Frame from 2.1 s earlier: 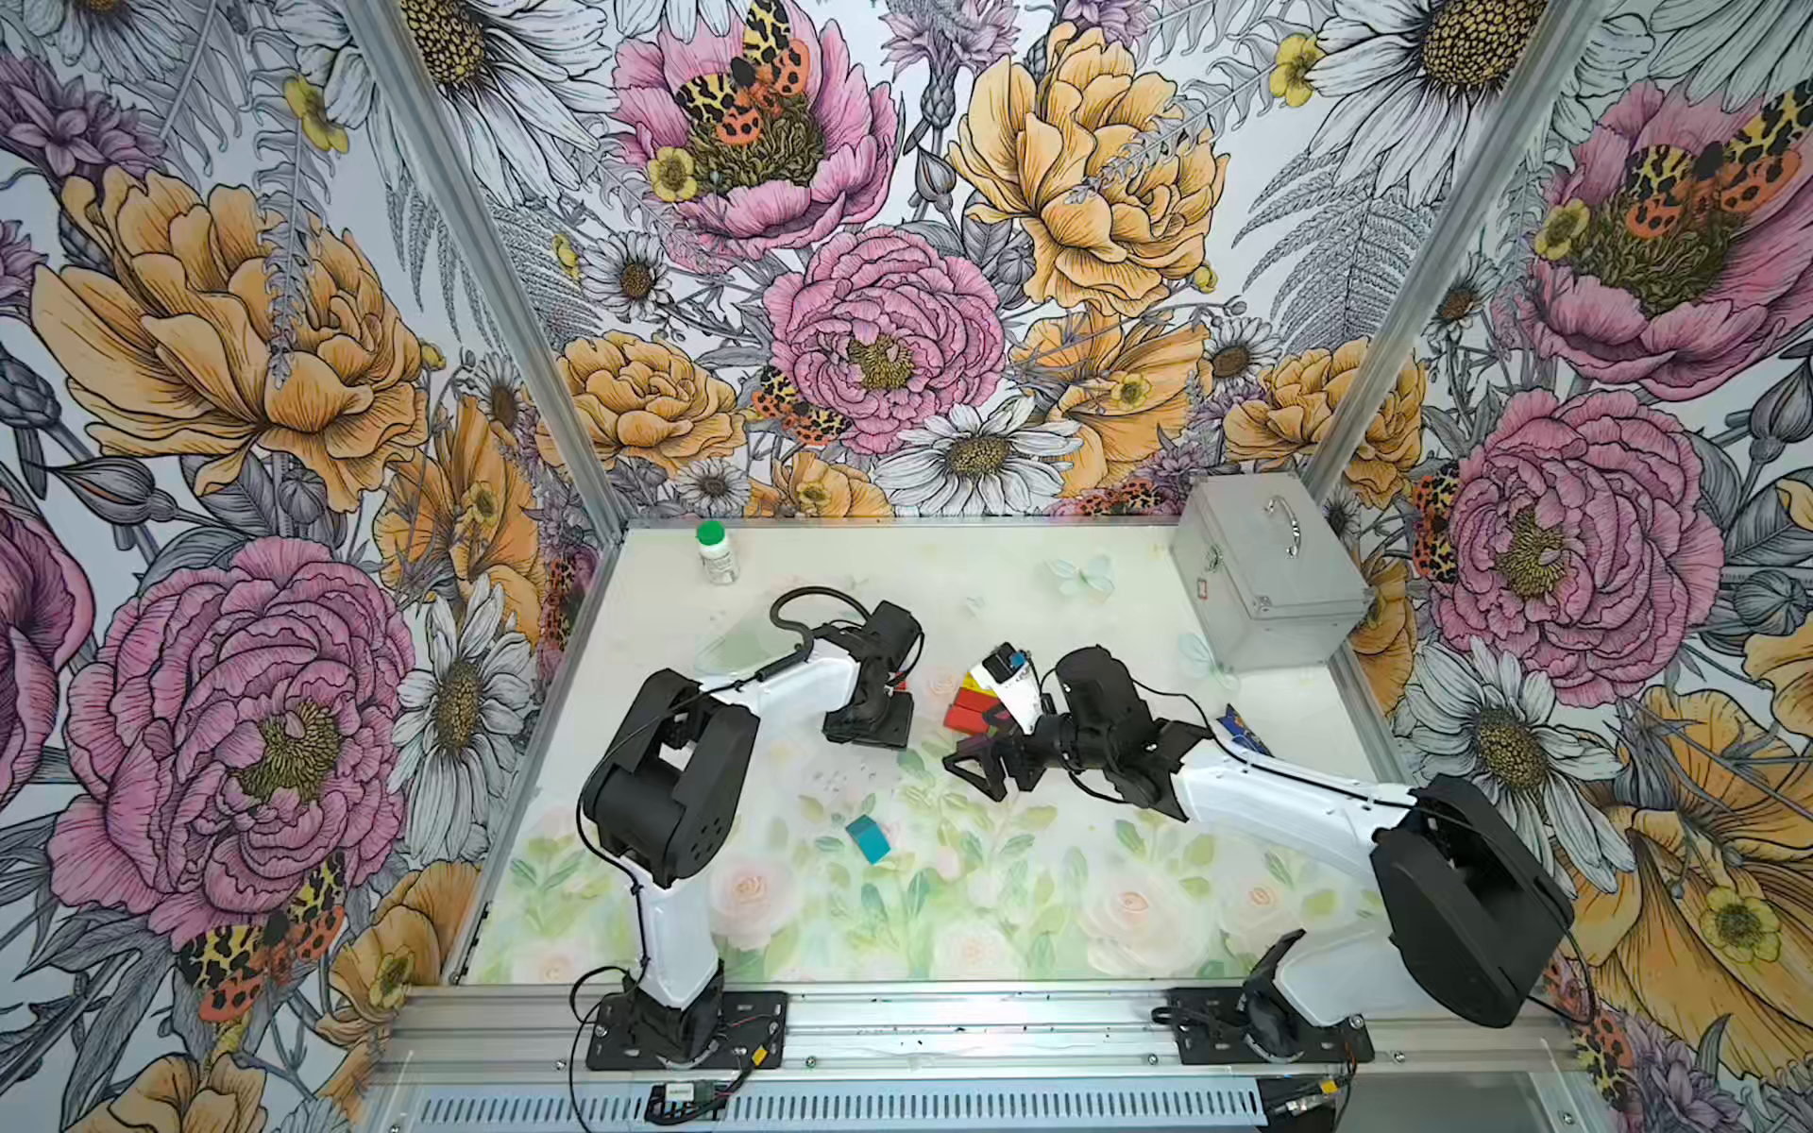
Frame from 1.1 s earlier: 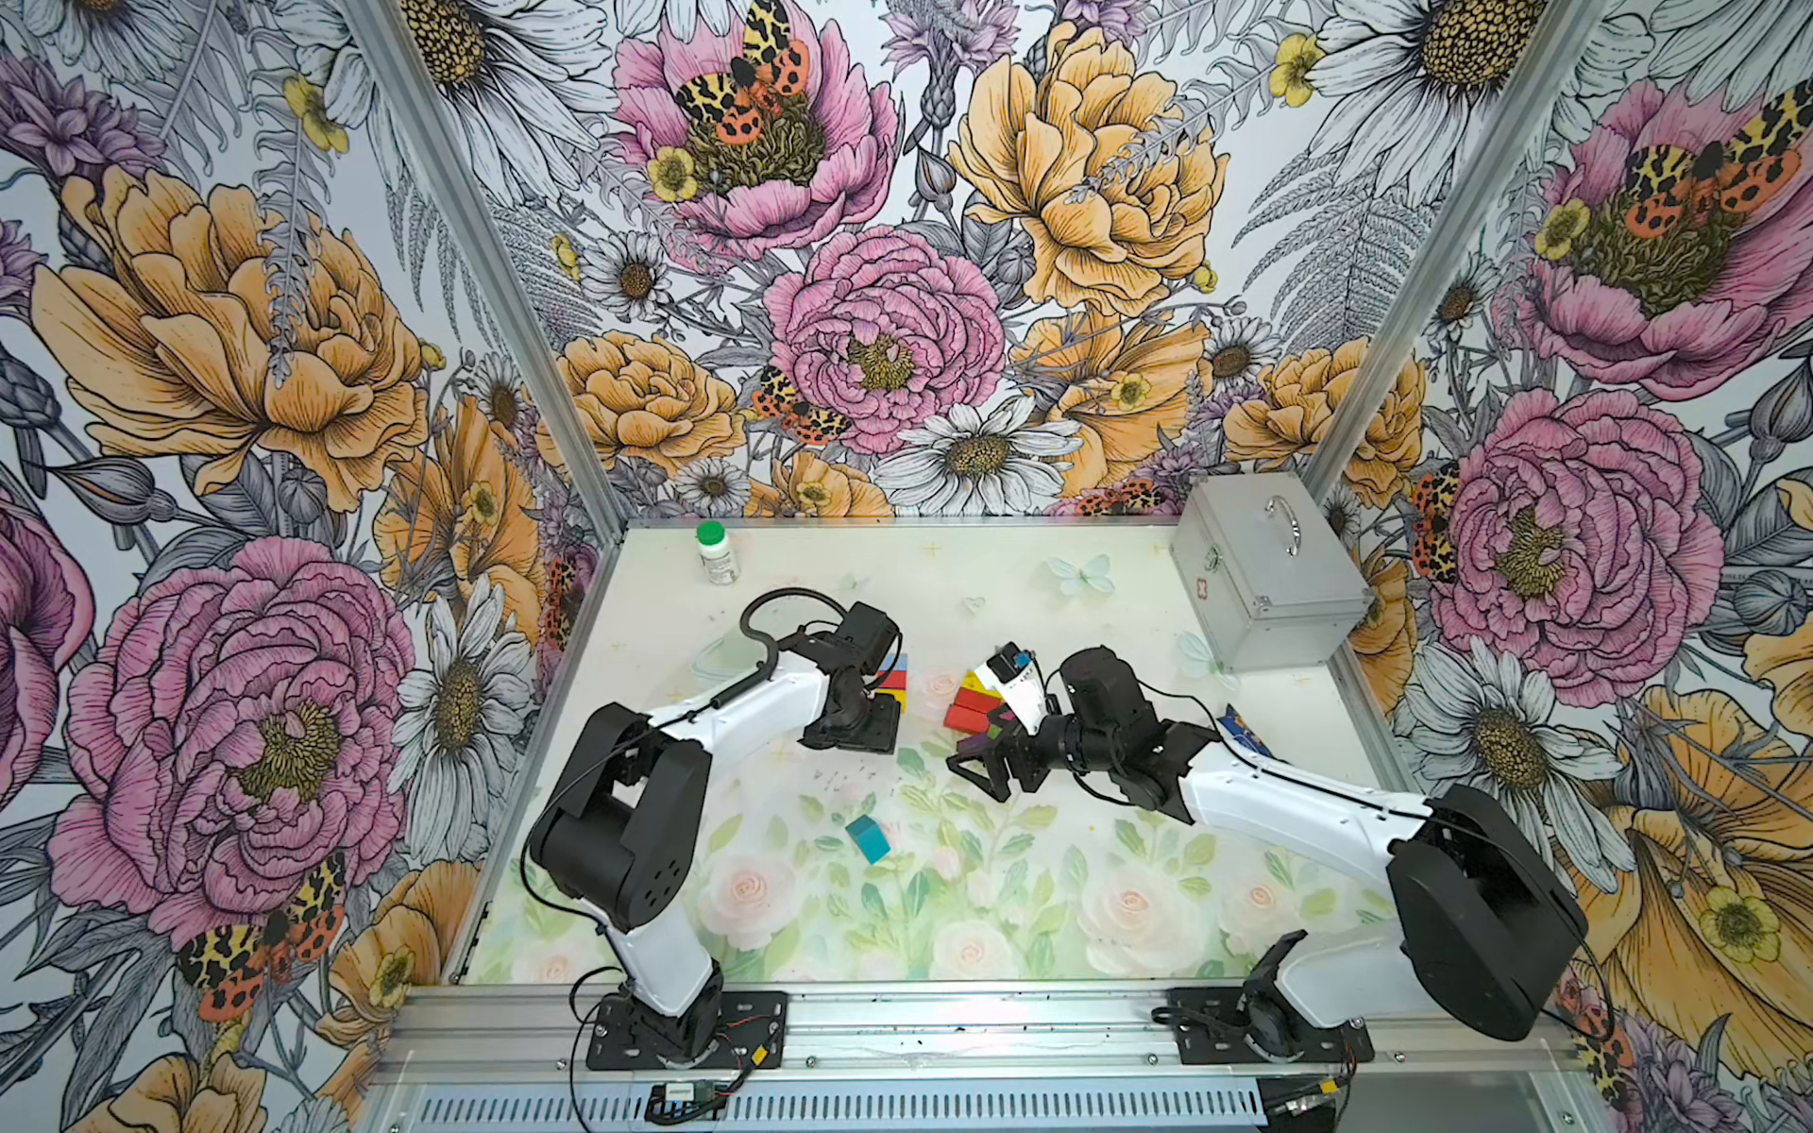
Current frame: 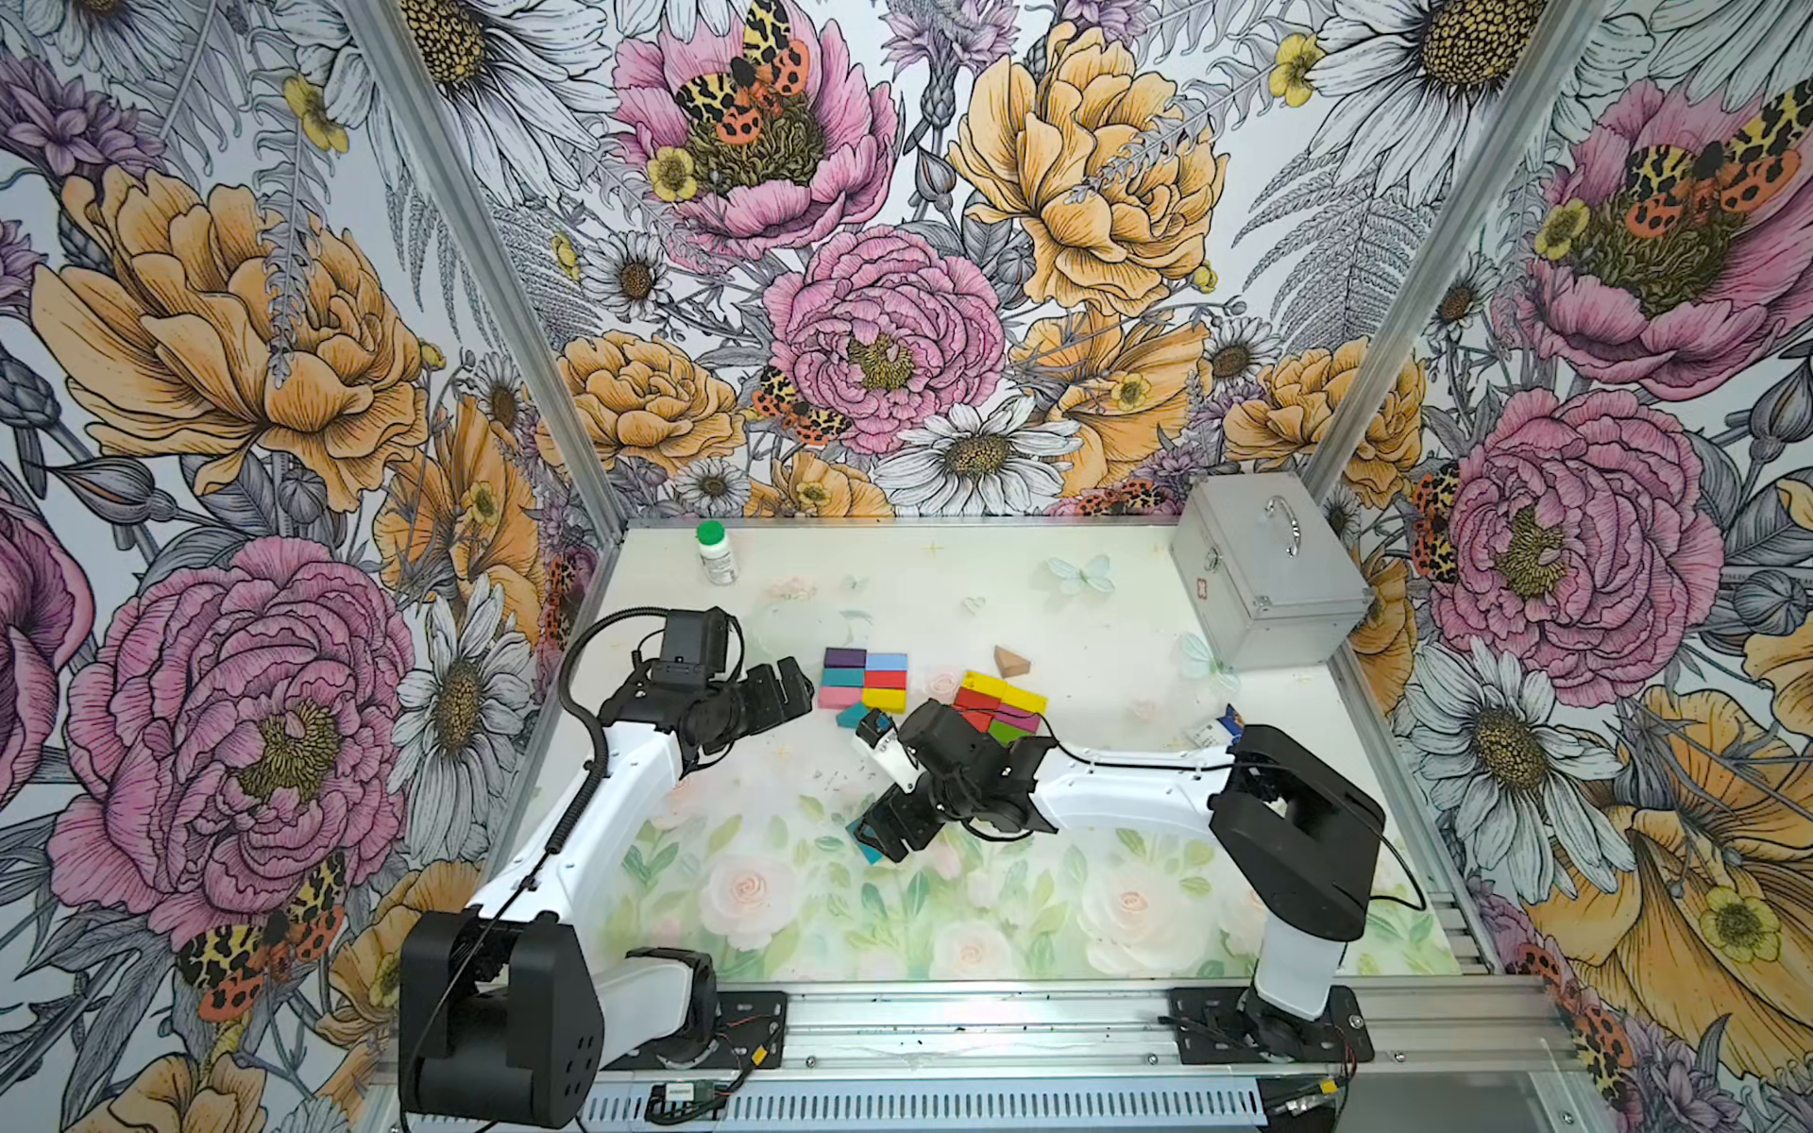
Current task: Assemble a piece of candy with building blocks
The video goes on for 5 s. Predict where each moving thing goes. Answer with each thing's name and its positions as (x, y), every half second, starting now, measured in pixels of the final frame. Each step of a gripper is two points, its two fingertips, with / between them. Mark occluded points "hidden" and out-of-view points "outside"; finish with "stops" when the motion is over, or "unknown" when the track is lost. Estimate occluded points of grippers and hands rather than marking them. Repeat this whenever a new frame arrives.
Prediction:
right gripper: (889, 858)/(853, 830) (884, 864)/(853, 836) (882, 860)/(853, 831) (879, 856)/(852, 828) (876, 854)/(850, 825) (913, 764)/(888, 734) (923, 659)/(897, 635) (937, 629)/(913, 611) (945, 632)/(920, 616) stops

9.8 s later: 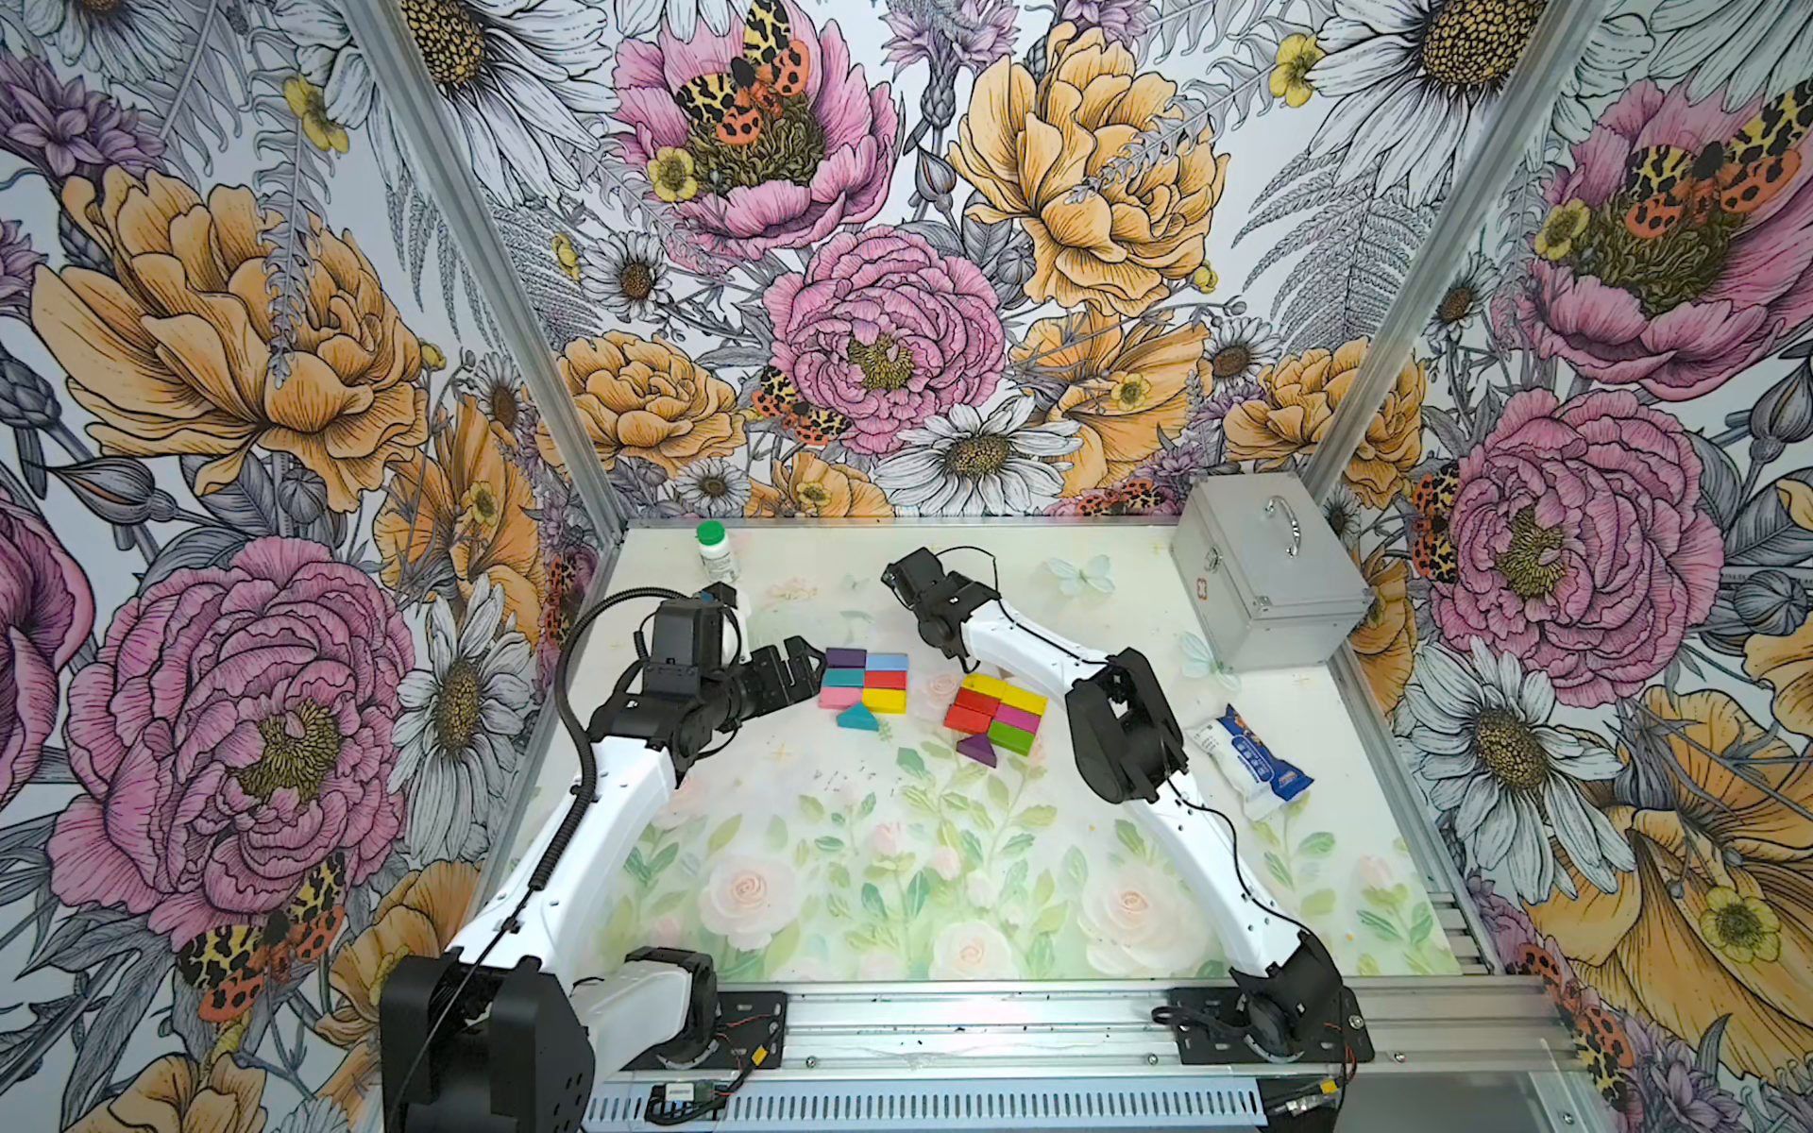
left gripper: (824, 680)/(807, 643) (824, 680)/(804, 640) (824, 680)/(804, 640) (824, 680)/(804, 640) (824, 680)/(805, 641) (824, 684)/(808, 647) (824, 686)/(811, 649) (824, 688)/(813, 649) (824, 688)/(813, 649) (836, 687)/(827, 650) (891, 682)/(888, 654)

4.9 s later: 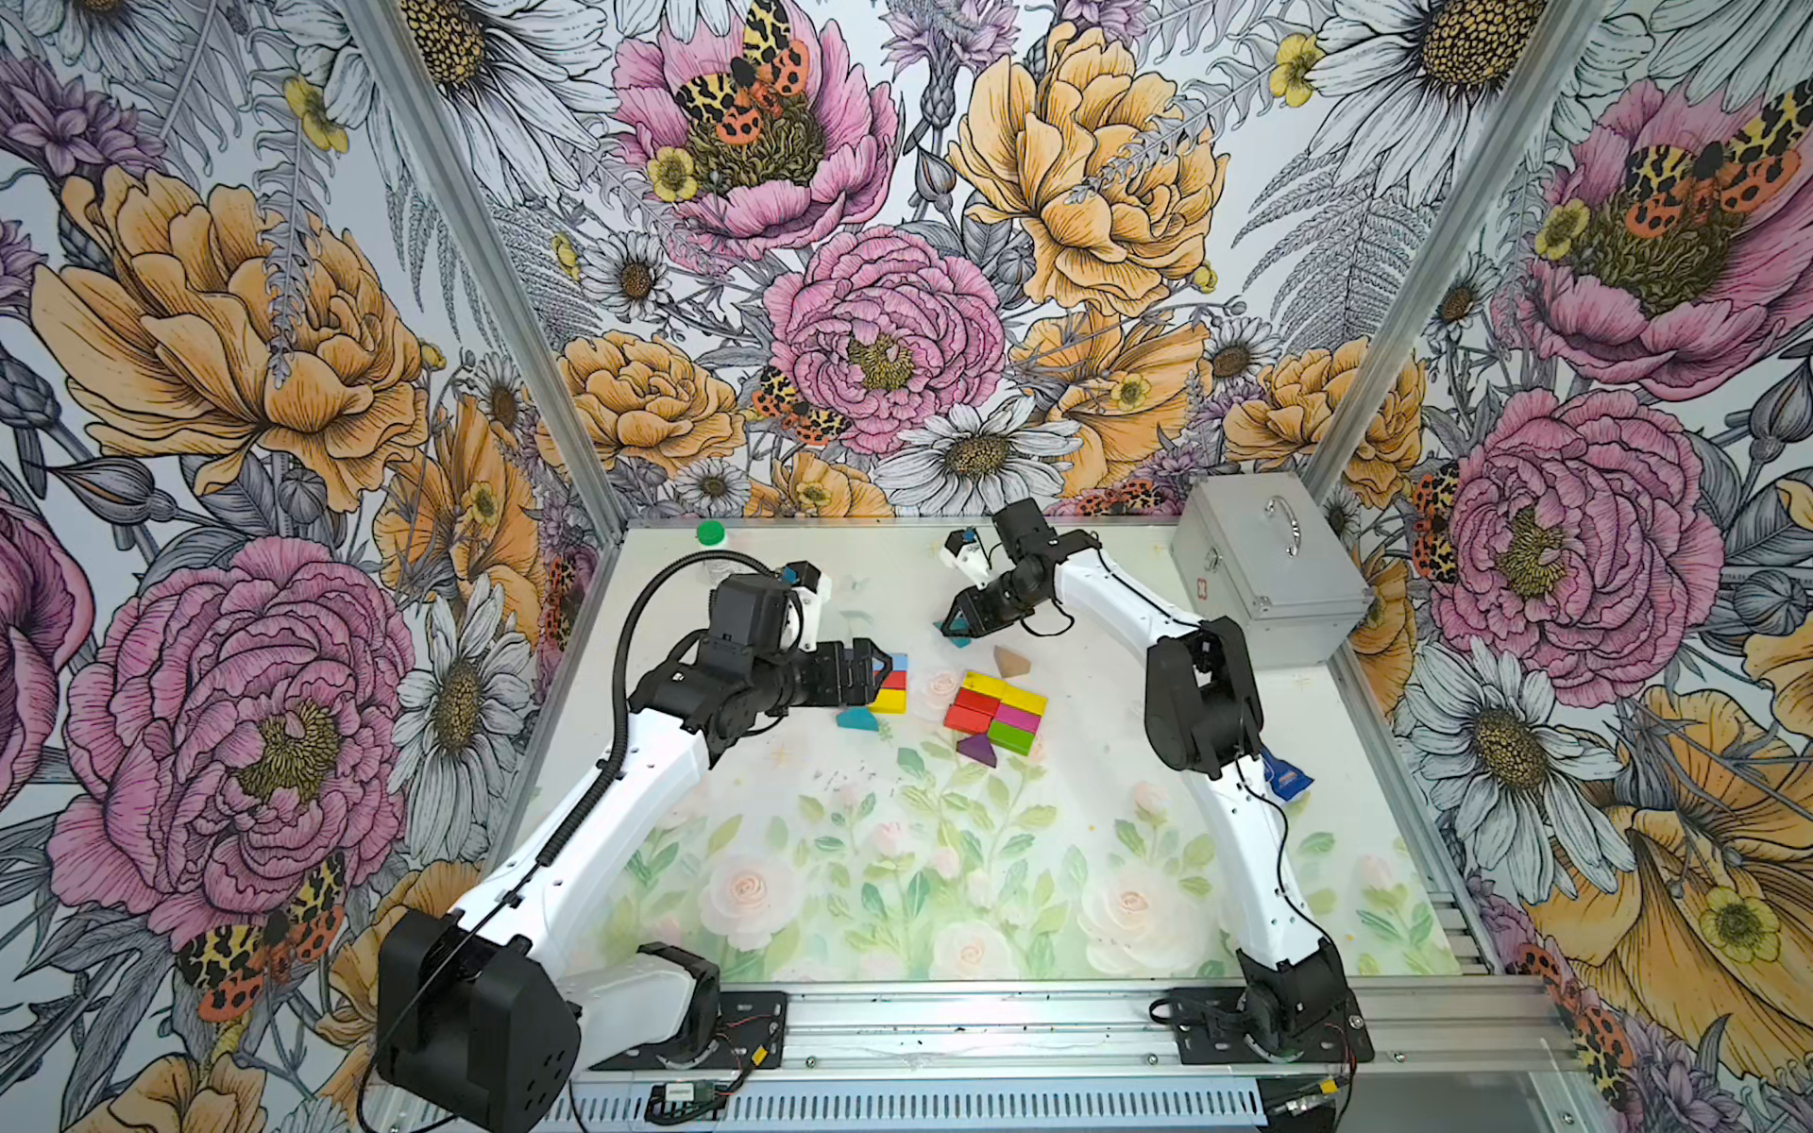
left gripper: (884, 683)/(884, 654) (917, 681)/(907, 654) (939, 670)/(921, 647) (941, 648)/(921, 628) (946, 640)/(929, 623) (948, 638)/(931, 621) (948, 636)/(933, 620) (947, 634)/(934, 620) (946, 632)/(935, 620) (933, 636)/(920, 625) (892, 612)/(875, 603)
right gripper: (957, 637)/(941, 626) (947, 639)/(930, 626) (941, 640)/(924, 626) (941, 640)/(924, 626) (943, 637)/(926, 626) (945, 636)/(928, 624) (947, 634)/(930, 620) (949, 631)/(932, 613) (952, 629)/(935, 606) (978, 609)/(950, 591) (1034, 606)/(1003, 586)

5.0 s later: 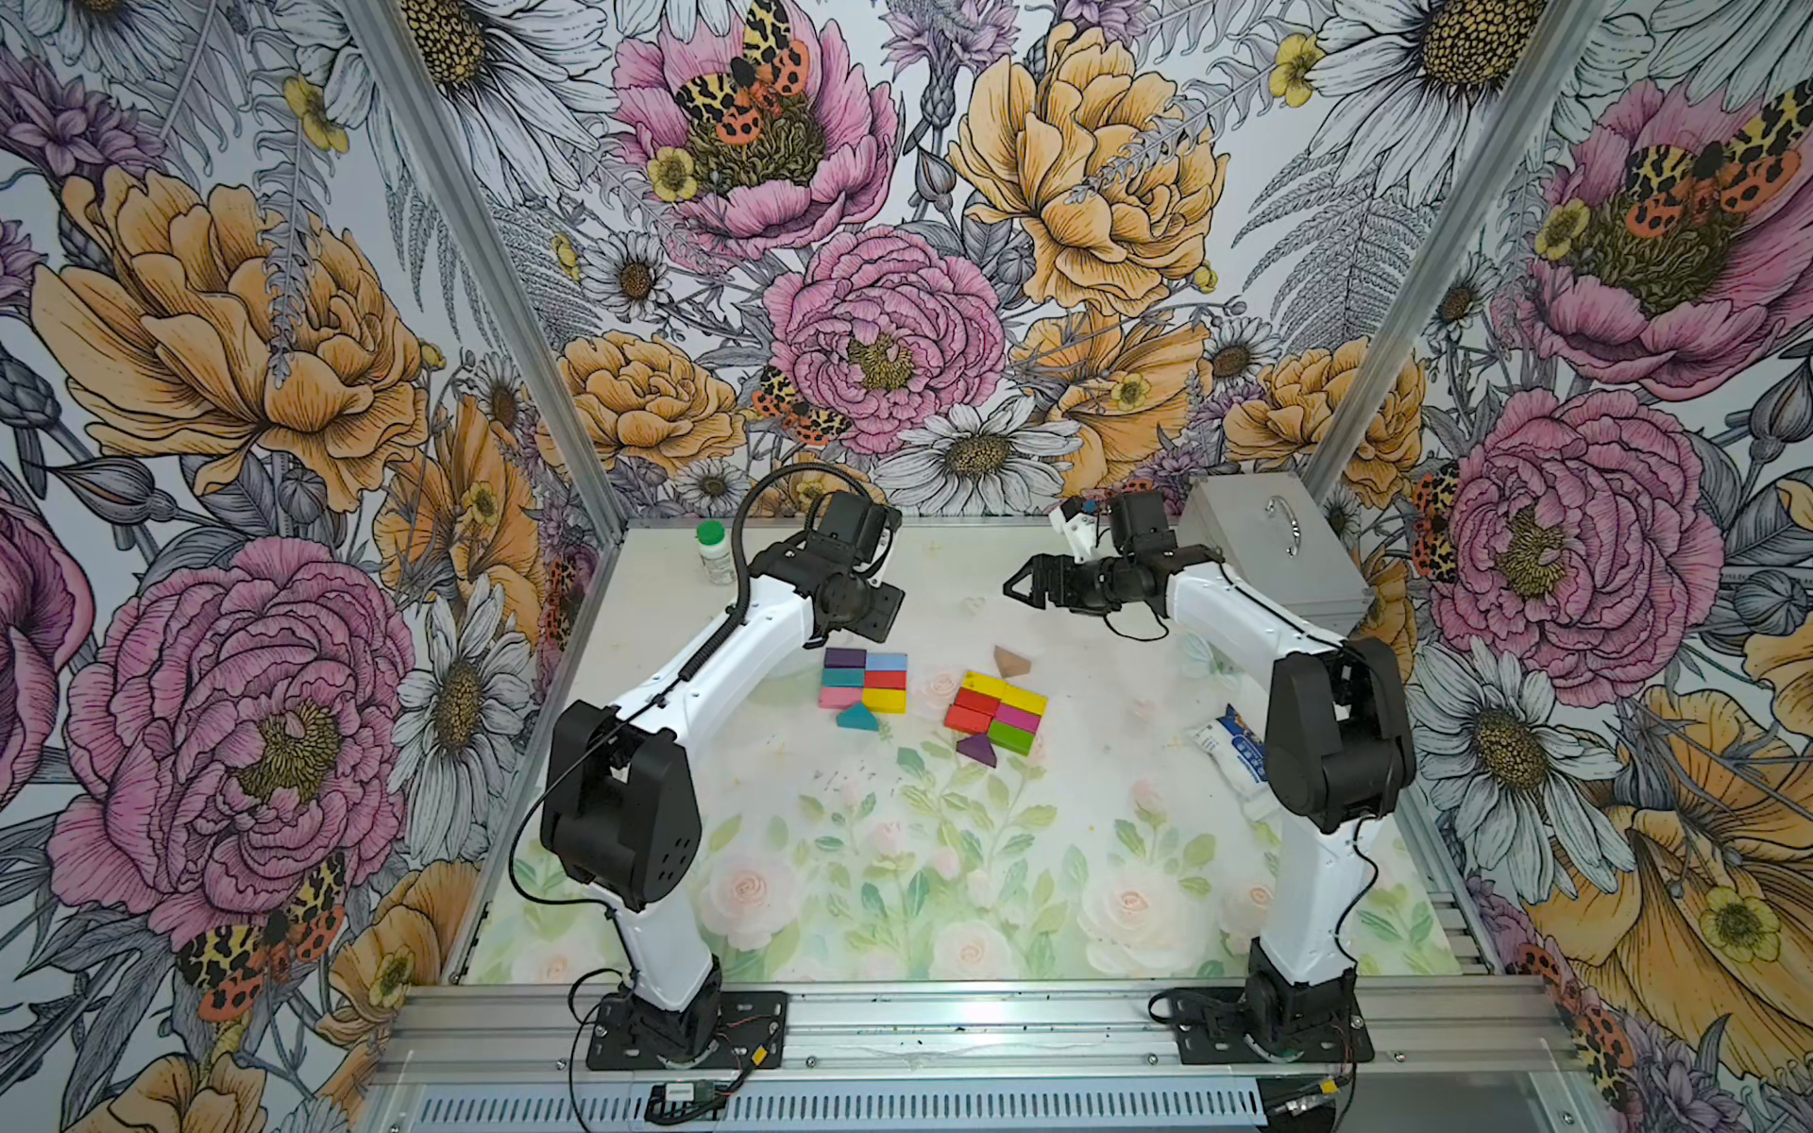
right gripper: (1034, 606)/(1003, 586) (1030, 646)/(999, 623) (1014, 660)/(984, 634) stops

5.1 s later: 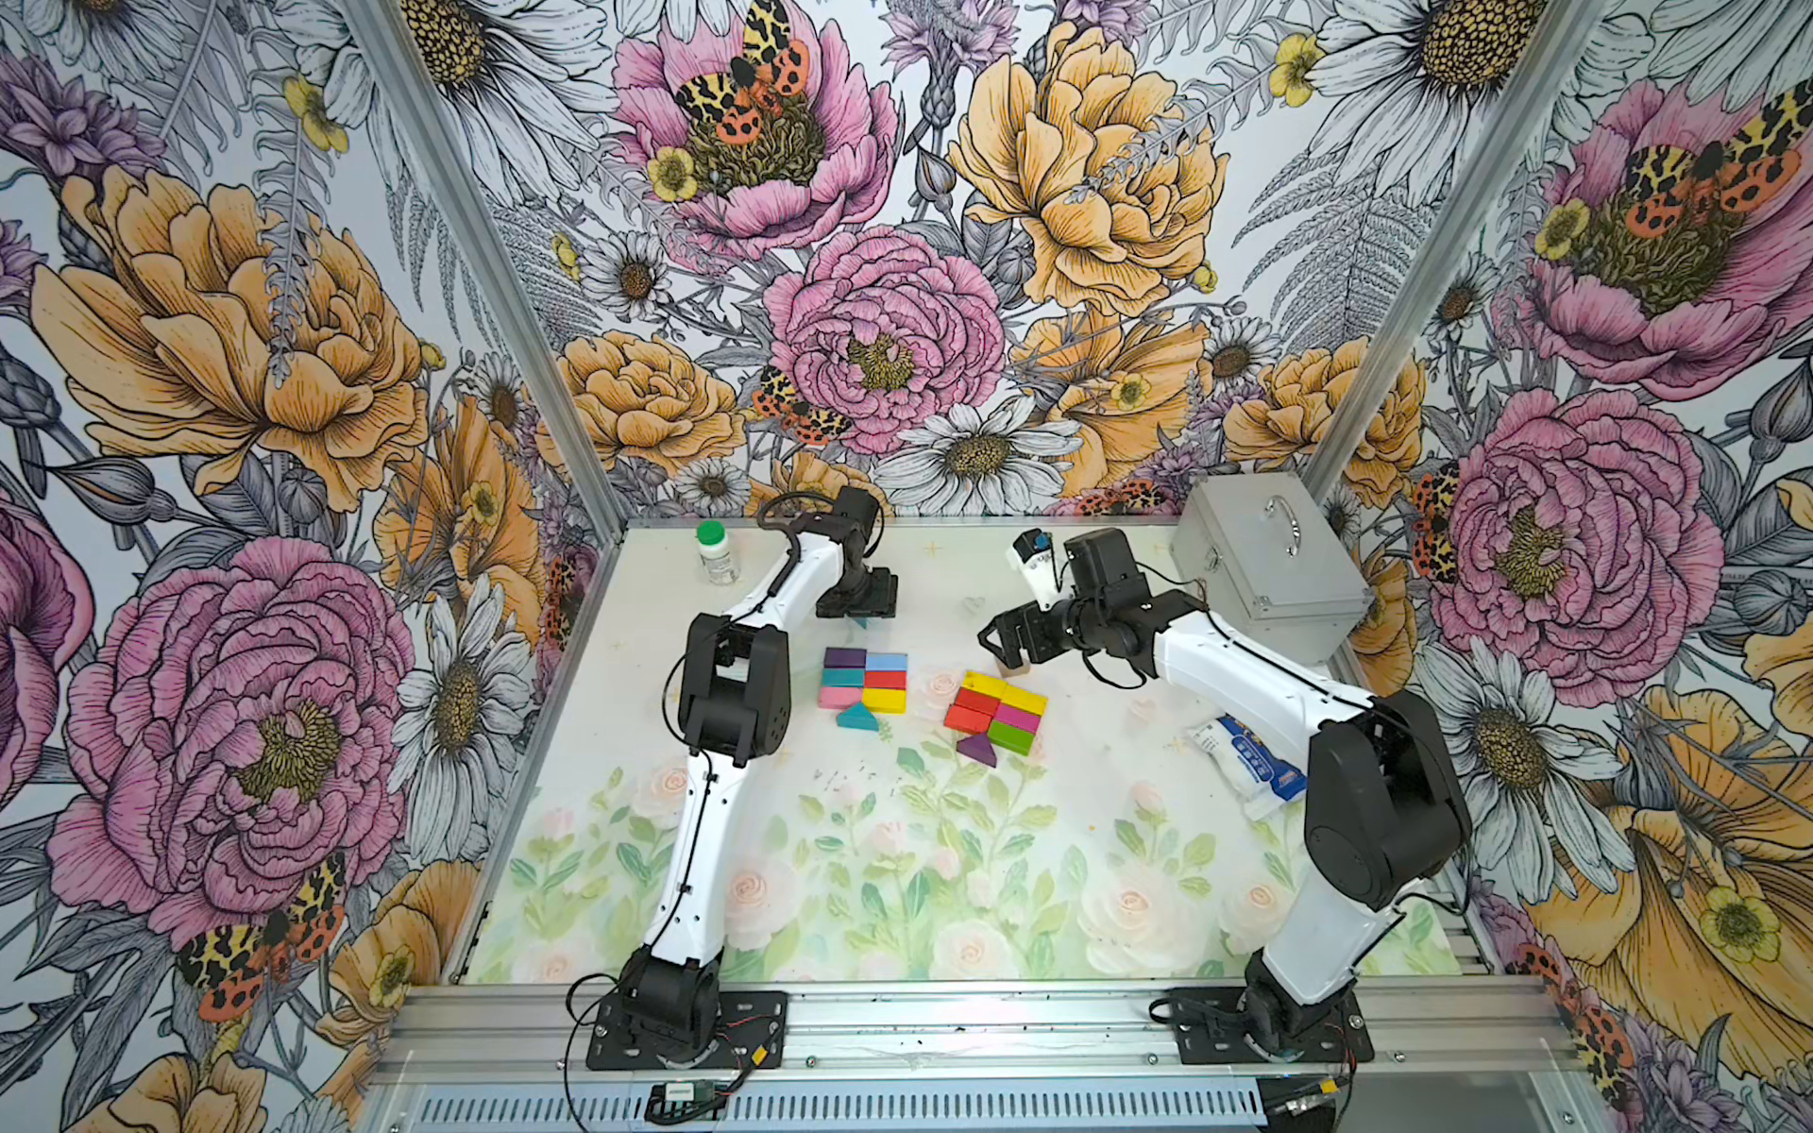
left gripper: (881, 606)/(853, 603) (873, 612)/(847, 609) (853, 615)/(830, 612) (843, 605)/(821, 602) (853, 600)/(828, 597) (861, 598)/(836, 595) (858, 598)/(833, 595) (856, 600)/(833, 595) (860, 602)/(837, 597) (877, 611)/(855, 605) (887, 619)/(865, 611)

